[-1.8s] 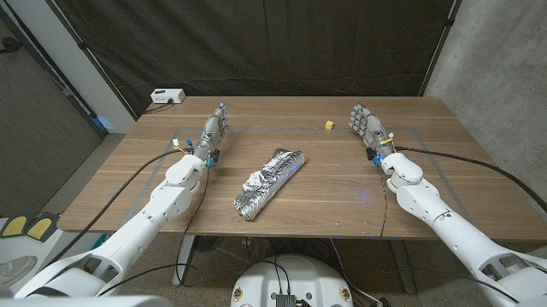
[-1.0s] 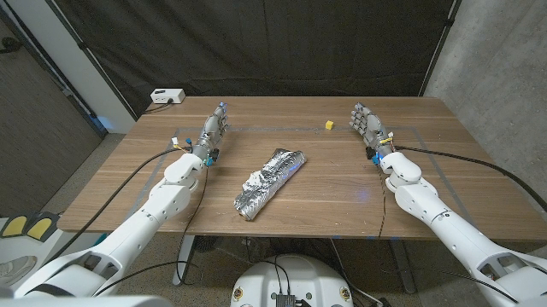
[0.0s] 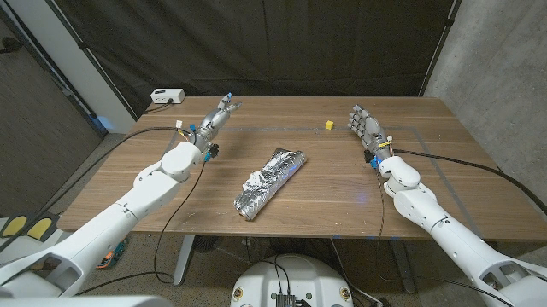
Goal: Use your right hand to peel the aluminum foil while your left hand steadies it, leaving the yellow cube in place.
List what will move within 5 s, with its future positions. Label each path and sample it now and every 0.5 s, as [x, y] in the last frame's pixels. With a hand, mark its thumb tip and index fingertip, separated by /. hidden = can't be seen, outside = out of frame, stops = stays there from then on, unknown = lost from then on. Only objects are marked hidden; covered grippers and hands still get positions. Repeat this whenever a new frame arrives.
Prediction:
left hand: [240, 103]/[230, 94] [249, 100]/[238, 85] [261, 104]/[250, 85] [274, 108]/[262, 86] [283, 117]/[272, 96] [290, 127]/[278, 108] [293, 139]/[279, 125] [294, 151]/[277, 140] [295, 162]/[275, 150] [297, 170]/[277, 152] [298, 176]/[278, 151]
right hand: [358, 105]/[353, 108] [359, 107]/[354, 110] [361, 109]/[356, 111] [364, 111]/[358, 113] [367, 114]/[361, 115] [370, 116]/[364, 117] [371, 118]/[365, 119] [372, 120]/[366, 121] [373, 121]/[368, 122] [374, 124]/[368, 125] [376, 126]/[369, 128]

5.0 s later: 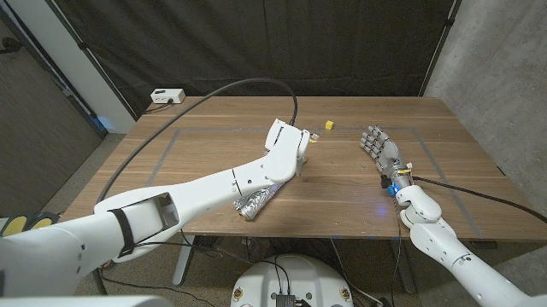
aluminum foil roll: [270, 183] [266, 180] [262, 176] [258, 173] [255, 169] [251, 166] [260, 165] [272, 165] [288, 159] [298, 144] [297, 129]
left hand: [298, 176]/[278, 151] [293, 172]/[273, 152] [288, 169]/[268, 154] [283, 166]/[264, 153] [280, 162]/[262, 150] [276, 158]/[259, 147] [281, 152]/[267, 144] [288, 146]/[277, 140] [301, 136]/[294, 134] [304, 117]/[307, 117] [292, 101]/[306, 96]
right hand: [376, 126]/[369, 128] [379, 127]/[372, 129] [382, 128]/[374, 129] [384, 126]/[375, 128] [383, 124]/[375, 126] [383, 122]/[375, 123] [382, 119]/[374, 121] [380, 117]/[374, 119] [380, 114]/[373, 116] [377, 111]/[370, 113] [369, 107]/[361, 109]

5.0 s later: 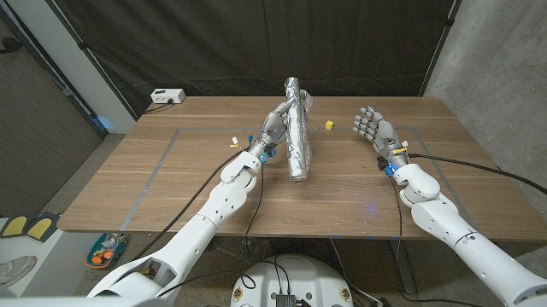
aluminum foil roll: [297, 129] [290, 122] [285, 118] stops
left hand: [292, 101]/[306, 96] [277, 95]/[293, 92] [266, 91]/[284, 90] [262, 93]/[281, 91] [261, 96]/[279, 93] [262, 98]/[280, 95] stops
right hand: [369, 107]/[361, 109] [360, 103]/[352, 105] [351, 99]/[344, 101] [345, 95]/[337, 99] [340, 91]/[331, 104] [331, 95]/[325, 112] [319, 105]/[320, 119] [310, 113]/[313, 124] [300, 118]/[305, 126] [293, 118]/[299, 125] [295, 118]/[299, 122]

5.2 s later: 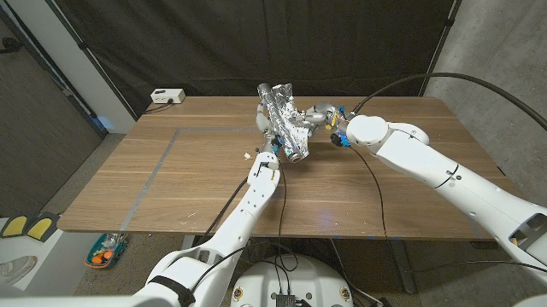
aluminum foil roll: [284, 122] [285, 121] [286, 118] [286, 116] [285, 112] [286, 107] [290, 103] [291, 98] [291, 95] [290, 91] [289, 89]
right hand: [296, 119]/[298, 121] [295, 122]/[298, 119] [297, 119]/[299, 113] [297, 116]/[301, 108] [301, 106]/[303, 100] [305, 96]/[307, 91] [307, 89]/[310, 84] [309, 81]/[312, 75] [309, 72]/[313, 66] [310, 64]/[314, 57] [312, 60]/[314, 52]

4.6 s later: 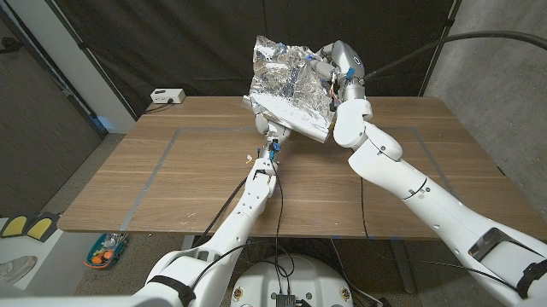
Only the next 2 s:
right hand: [310, 62]/[314, 55] [313, 59]/[314, 51] [313, 56]/[313, 46] [303, 47]/[313, 43] [294, 39]/[312, 40]

